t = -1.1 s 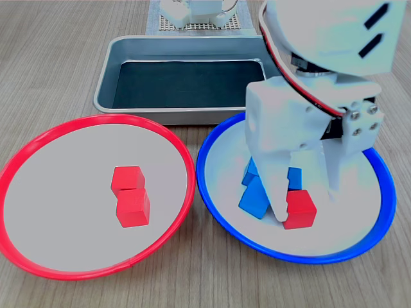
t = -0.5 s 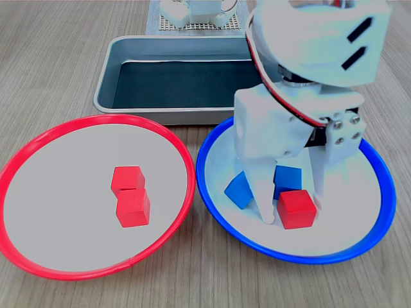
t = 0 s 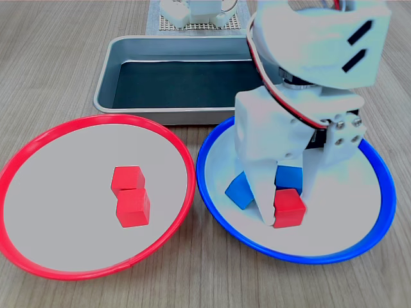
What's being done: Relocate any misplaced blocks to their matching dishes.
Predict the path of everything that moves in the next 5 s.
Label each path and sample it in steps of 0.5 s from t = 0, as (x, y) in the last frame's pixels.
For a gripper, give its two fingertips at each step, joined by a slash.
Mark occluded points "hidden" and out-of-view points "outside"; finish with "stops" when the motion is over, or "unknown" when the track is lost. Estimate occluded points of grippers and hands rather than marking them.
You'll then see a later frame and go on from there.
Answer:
red cube: (287, 208) (257, 193) (228, 178) (185, 166) (87, 165) (82, 193) (90, 200) (90, 202) (90, 205) stops
white robot gripper: (270, 223)/(304, 207) (239, 208)/(277, 200) (209, 193)/(249, 194) (166, 178)/(206, 189) (77, 160)/(100, 189) (72, 182)/(94, 216) (75, 189)/(99, 221) (107, 143)/(128, 164) (139, 97)/(158, 107) (171, 51)/(187, 50) (183, 52)/(194, 51)

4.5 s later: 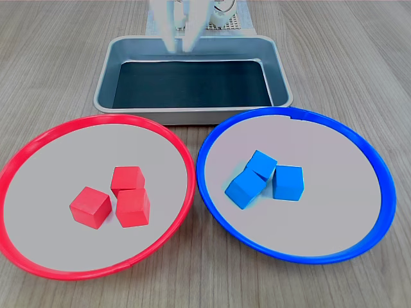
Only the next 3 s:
white robot gripper: (171, 51)/(187, 50) (183, 52)/(194, 51) (194, 52)/(201, 52) (205, 53)/(207, 53) (206, 60)/(208, 60) stops

